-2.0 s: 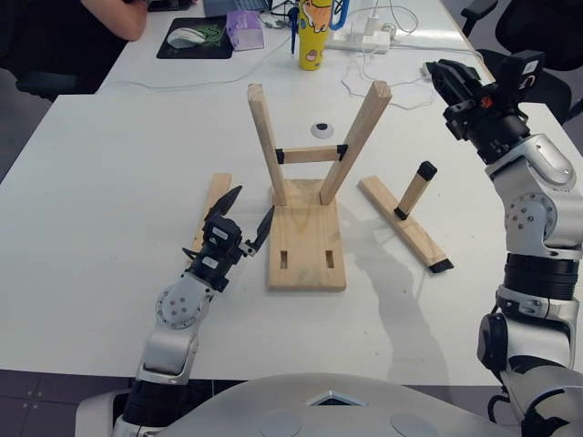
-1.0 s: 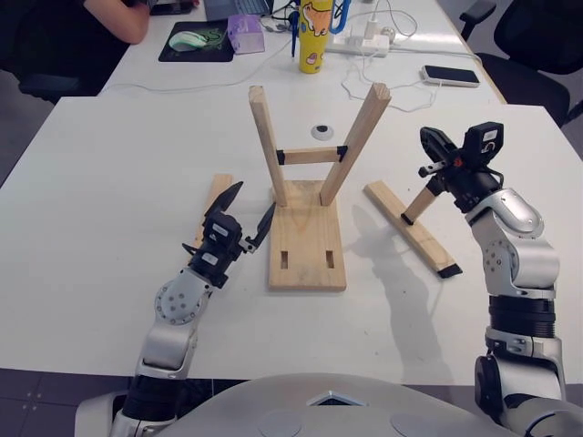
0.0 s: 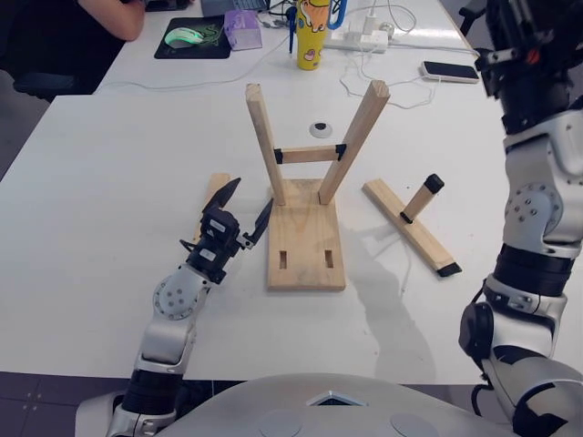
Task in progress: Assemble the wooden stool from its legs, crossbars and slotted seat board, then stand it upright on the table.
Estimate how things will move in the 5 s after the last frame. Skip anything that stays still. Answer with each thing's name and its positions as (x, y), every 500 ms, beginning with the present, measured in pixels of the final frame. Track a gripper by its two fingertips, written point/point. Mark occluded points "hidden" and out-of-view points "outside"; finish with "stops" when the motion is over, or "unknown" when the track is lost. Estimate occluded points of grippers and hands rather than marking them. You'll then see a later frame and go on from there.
wooden leg with attached crossbar: (416, 220) (418, 222) (418, 223) (417, 221) (418, 223) (420, 225) (421, 228) (409, 232) (382, 230) (366, 233) (359, 240)
left gripper: (240, 178)/(273, 198) (240, 170)/(273, 191) (237, 172)/(269, 192) (224, 182)/(259, 199) (222, 188)/(260, 205) (228, 193)/(265, 207) (234, 198)/(269, 210) (246, 201)/(276, 208) (280, 198)/(298, 205) (298, 204)/(316, 213) (299, 213)/(318, 222)
right gripper: outside (425, 133)/(429, 127) (445, 142)/(450, 136) (467, 211)/(475, 205) (430, 235)/(447, 221) (423, 242)/(440, 229) (417, 250)/(434, 236) (400, 262)/(411, 247) (376, 267)/(382, 250) (362, 273)/(368, 255) (359, 281)/(363, 262)

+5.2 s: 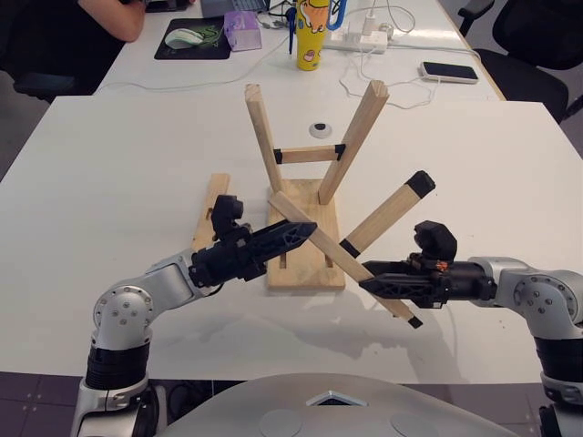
wooden seat board with two legs and crossbar: (311, 196) (311, 196) (308, 186) (305, 176) (303, 168) (303, 168) (303, 168) (303, 169) (304, 173) (306, 177) (309, 177)
wooden leg with attached crossbar: (358, 242) (339, 242) (302, 201) (265, 159) (244, 135) (271, 164) (276, 182) (280, 196) (287, 206) stops
left gripper: (299, 217)/(317, 225) (281, 218)/(299, 226) (246, 178)/(265, 188) (212, 139)/(232, 151) (199, 115)/(219, 133) (242, 143)/(258, 170) (249, 162)/(263, 189) (254, 178)/(267, 205) (264, 189)/(275, 217) (269, 188)/(280, 213) (266, 195)/(277, 225)
right gripper: (358, 283)/(362, 264) (362, 267)/(353, 253) (348, 263)/(347, 240) (334, 259)/(340, 228) (318, 244)/(332, 213) (310, 228)/(320, 219) (310, 235)/(314, 230) (308, 235)/(312, 231) (308, 237)/(312, 233) (307, 239)/(312, 236) (303, 240)/(308, 237)

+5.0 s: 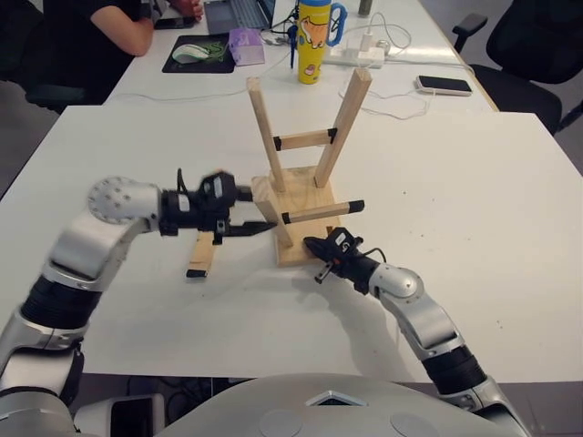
wooden seat board with two legs and crossbar: (309, 177) (308, 176) (306, 176) (307, 173) (309, 171) (308, 167) (302, 161) (296, 155) stops
wooden leg with attached crossbar: (289, 209) (288, 209) (286, 209) (287, 208) (288, 206) (287, 203) (276, 193) (265, 183) stops
wooden leg with slot: (209, 228) (209, 228) (207, 228) (207, 227) (207, 226) (207, 225) (207, 225) (207, 225) (192, 201) (173, 172) (205, 195)
left gripper: (266, 195)/(277, 225) (230, 208)/(240, 240) outside outside outside outside outside (197, 221)/(216, 219) (180, 206)/(202, 205) (159, 188)/(186, 187) (188, 210)/(212, 216)
right gripper: (303, 240)/(308, 237) (301, 239)/(305, 235) (298, 237)/(302, 233) (299, 245)/(303, 241) (299, 253)/(303, 249) (299, 259)/(303, 254) (297, 254)/(304, 246) (294, 249)/(304, 237) (306, 247)/(320, 233) (322, 244)/(339, 230) (326, 251)/(342, 234)

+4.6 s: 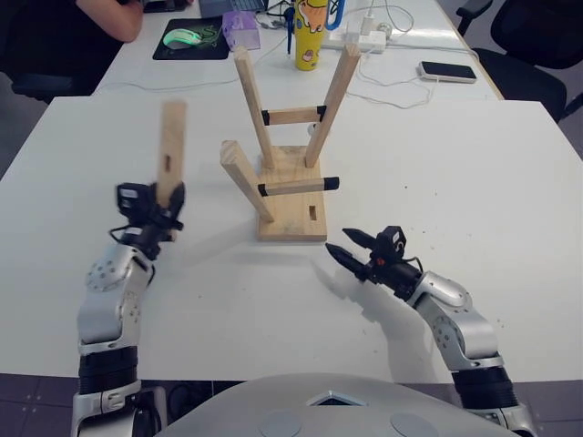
wooden leg with attached crossbar: (263, 181) (263, 181) (263, 181) (263, 181) (263, 181) (263, 181) (263, 181) (263, 181) (263, 181) (260, 180) (250, 179)
wooden leg with slot: (169, 166) (214, 202) (258, 238) (302, 274) (304, 259) (309, 274) (305, 279) (314, 272) (384, 211) (402, 190) (386, 168)
left gripper: (155, 184)/(182, 183) (196, 216)/(219, 224) (237, 249)/(256, 266) (279, 281)/(293, 307) (281, 268)/(297, 292) (287, 283)/(300, 307) (284, 285)/(295, 310) (279, 266)/(291, 297) (291, 223)/(306, 257) (295, 212)/(309, 245) (285, 215)/(297, 248)
right gripper: (325, 244)/(343, 229) (326, 253)/(341, 235) (327, 262)/(340, 240) (328, 270)/(339, 246) (331, 259)/(332, 235) (328, 260)/(323, 238) (327, 259)/(322, 241) (337, 250)/(334, 237) (404, 194)/(404, 182) (420, 174)/(421, 163) (400, 154)/(404, 137)

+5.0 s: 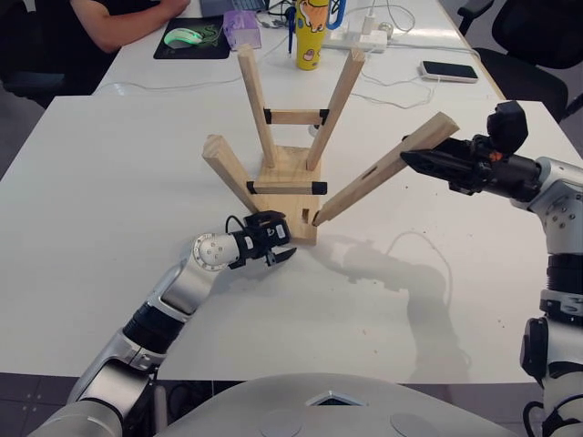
wooden seat board with two legs and crossbar: (292, 156) (291, 156) (291, 156) (285, 156) (283, 156) (281, 154) (279, 152) (277, 150) (275, 152) (275, 152) (276, 147)
wooden leg with attached crossbar: (250, 179) (248, 179) (247, 179) (240, 178) (236, 177) (233, 173) (230, 169) (227, 165) (225, 168) (227, 168) (227, 159)
wooden leg with slot: (386, 168) (358, 170) (349, 172) (339, 175) (329, 176) (323, 174) (318, 171) (312, 168) (309, 170) (308, 170) (305, 166)
left gripper: (285, 215)/(297, 248) (285, 215)/(297, 249) (287, 215)/(299, 247) (283, 215)/(297, 245) (281, 215)/(296, 243) (274, 186)/(293, 214) (266, 149)/(290, 177) (258, 113)/(286, 140) (292, 158)/(295, 168) (275, 89)/(279, 95) (190, 73)/(195, 77)
right gripper: (400, 154)/(404, 137) (366, 165)/(369, 144) (355, 172)/(355, 147) (341, 180)/(342, 153) (326, 182)/(329, 155) (318, 179)/(322, 152) (312, 176)/(316, 150) (306, 172)/(311, 147) (302, 174)/(307, 148) stops

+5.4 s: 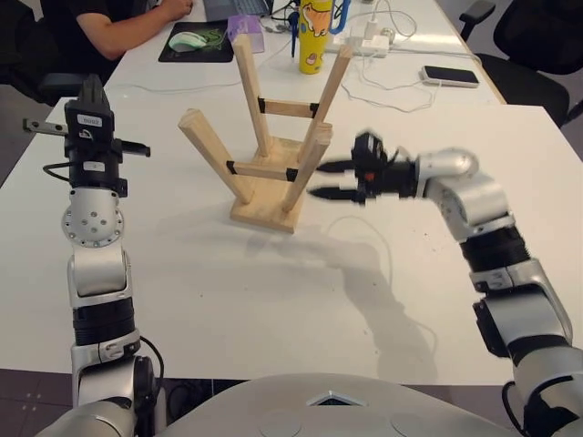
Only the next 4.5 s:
wooden seat board with two legs and crossbar: (280, 146) (278, 144) (286, 147) (294, 150) (295, 155) (295, 157) (296, 157) (296, 157) (293, 157) (291, 156)
wooden leg with attached crossbar: (230, 158) (228, 157) (244, 166) (261, 174) (258, 179) (257, 180) (258, 180) (258, 180) (253, 181) (251, 180)
wooden leg with slot: (308, 166) (308, 164) (328, 166) (348, 167) (347, 175) (346, 177) (347, 177) (347, 177) (341, 178) (339, 176)
left gripper: (92, 75)/(97, 76) (193, 182)/(199, 186) (220, 195)/(226, 198) (248, 207)/(253, 211) (246, 204)/(251, 209) (268, 208)/(273, 212) (285, 214)/(288, 217) stops
right gripper: (308, 191)/(315, 168) (325, 217)/(342, 189) (327, 214)/(347, 192) (329, 212)/(353, 194) (325, 216)/(351, 197) (345, 216)/(363, 204) (360, 203)/(369, 198) (361, 185)/(364, 181) (320, 119)/(324, 115) outside

